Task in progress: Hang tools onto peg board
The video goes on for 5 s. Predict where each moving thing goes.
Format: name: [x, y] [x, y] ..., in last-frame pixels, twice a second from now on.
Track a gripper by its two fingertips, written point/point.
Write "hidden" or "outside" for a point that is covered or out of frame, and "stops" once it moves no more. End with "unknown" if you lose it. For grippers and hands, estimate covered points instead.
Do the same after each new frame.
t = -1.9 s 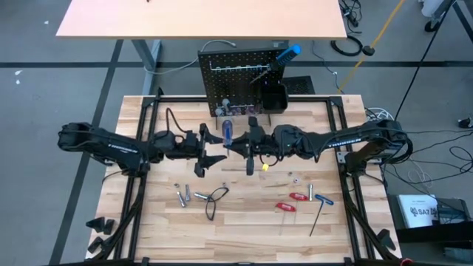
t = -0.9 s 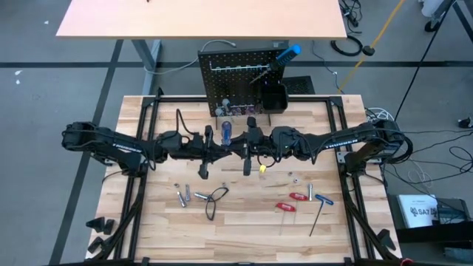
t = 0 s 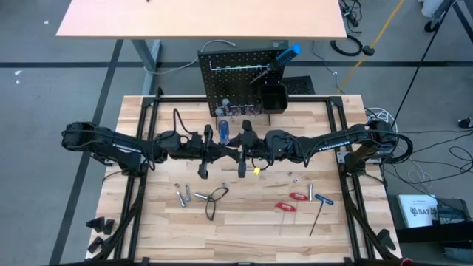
blue translucent screwdriver: [224, 135] [232, 123] [250, 93] [260, 70] [261, 65] stops
robot's left gripper: [231, 151]/[231, 151] [231, 145]/[231, 151] [221, 133]/[223, 141] [220, 133]/[222, 141] [220, 133]/[222, 141] [220, 133]/[222, 141] [220, 133]/[222, 141] [220, 134]/[222, 141] [220, 134]/[222, 141] [222, 139]/[223, 147] [219, 165]/[218, 173]
robot's right gripper: [218, 147]/[218, 143] [221, 141]/[221, 141] [245, 103]/[245, 103] [255, 81]/[255, 81] [254, 76]/[254, 76] [255, 75]/[255, 74] [253, 76]/[255, 75] [249, 83]/[256, 78] [255, 96]/[262, 91] [252, 134]/[258, 126] [257, 180]/[261, 172]

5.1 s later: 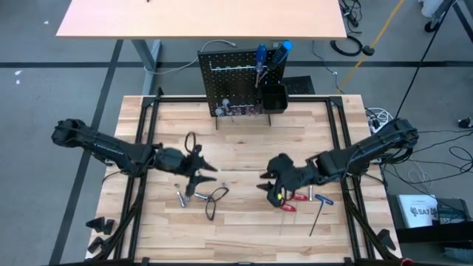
red T-handle hex key: [297, 204] hidden [297, 204] [297, 204] [294, 200] [281, 178] [267, 156] [251, 121] [251, 89] [250, 78] [250, 75]
robot's left gripper: [217, 171]/[216, 179] [214, 193]/[213, 202] [228, 198]/[226, 206] [227, 201]/[225, 210] [227, 202]/[225, 211] [222, 177]/[221, 186] [208, 162]/[206, 170] [209, 166]/[208, 174] [210, 159]/[209, 168] [211, 154]/[210, 162] [211, 153]/[210, 162]
robot's right gripper: [257, 186]/[260, 178] [269, 206]/[275, 200] [300, 205]/[309, 202] [296, 204]/[304, 203] [297, 205]/[297, 205] [283, 194]/[283, 194] [265, 161]/[265, 161] [246, 120]/[246, 120] [250, 89]/[250, 89] [249, 78]/[249, 78] [249, 74]/[249, 74]

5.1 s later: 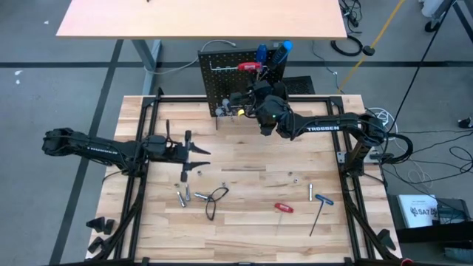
robot's left gripper: [211, 154]/[210, 162] [211, 155]/[210, 163] [211, 155]/[210, 163] [211, 156]/[210, 164] [211, 156]/[210, 164] [211, 156]/[210, 165] [211, 158]/[210, 166] [210, 165]/[209, 173] stops
robot's right gripper: [249, 73]/[249, 73] [246, 75]/[246, 75] [245, 77]/[246, 76] [247, 79]/[257, 77] [242, 85]/[256, 81] [242, 115]/[256, 108] [222, 196]/[226, 181] [271, 207]/[282, 199] [276, 214]/[289, 211] [275, 222]/[285, 222] [281, 214]/[281, 214]

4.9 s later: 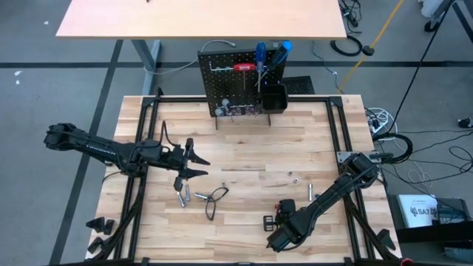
red T-handle hex key: [284, 214] [276, 198] [256, 162] [248, 127] [241, 92] [241, 83] [241, 77] stops
robot's left gripper: [210, 164]/[208, 173] [210, 164]/[208, 173] [211, 160]/[209, 168] [211, 155]/[210, 163] stops
robot's right gripper: [281, 216]/[284, 216] [277, 204]/[278, 204] [255, 165]/[255, 165] [242, 122]/[242, 122] [240, 93]/[240, 93] [239, 83]/[239, 83] [239, 79]/[239, 79] [239, 78]/[239, 78] [238, 79]/[239, 79] [237, 81]/[246, 78] [228, 100]/[242, 92]

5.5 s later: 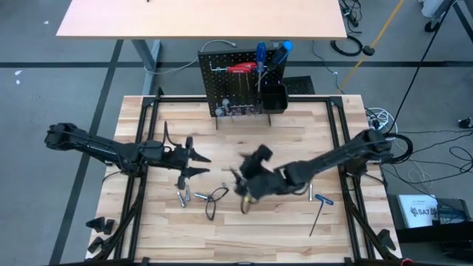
blue T-handle hex key: [320, 211] [320, 211] hidden hidden [321, 207] [314, 209] [305, 211] [286, 210] [261, 206] [247, 201] [246, 201]
robot's left gripper: [211, 162]/[210, 170] [229, 179]/[226, 187] [236, 193]/[233, 202] [239, 199]/[236, 207] [239, 198]/[236, 207] [239, 198]/[236, 206] [239, 198]/[235, 206] [239, 197]/[236, 206] [236, 198]/[235, 206] [231, 210]/[230, 217] [229, 214]/[227, 222]
robot's right gripper: [231, 167]/[239, 154] [285, 207]/[298, 201] [310, 219]/[323, 216] [322, 209]/[329, 207] [326, 199]/[327, 199] [328, 192]/[328, 192] [314, 205]/[314, 205] [286, 215]/[286, 215] [260, 194]/[260, 194] [254, 190]/[254, 190] [256, 190]/[256, 190]

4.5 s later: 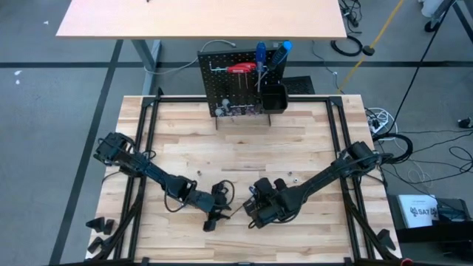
robot's left gripper: [231, 210]/[230, 217] [229, 214]/[227, 222] [230, 214]/[228, 222] [234, 200]/[233, 208] [232, 204]/[231, 212] [232, 206]/[230, 214] [231, 206]/[230, 214] [229, 207]/[227, 214] [230, 209]/[227, 216] [233, 212]/[230, 217] [235, 219]/[231, 222]

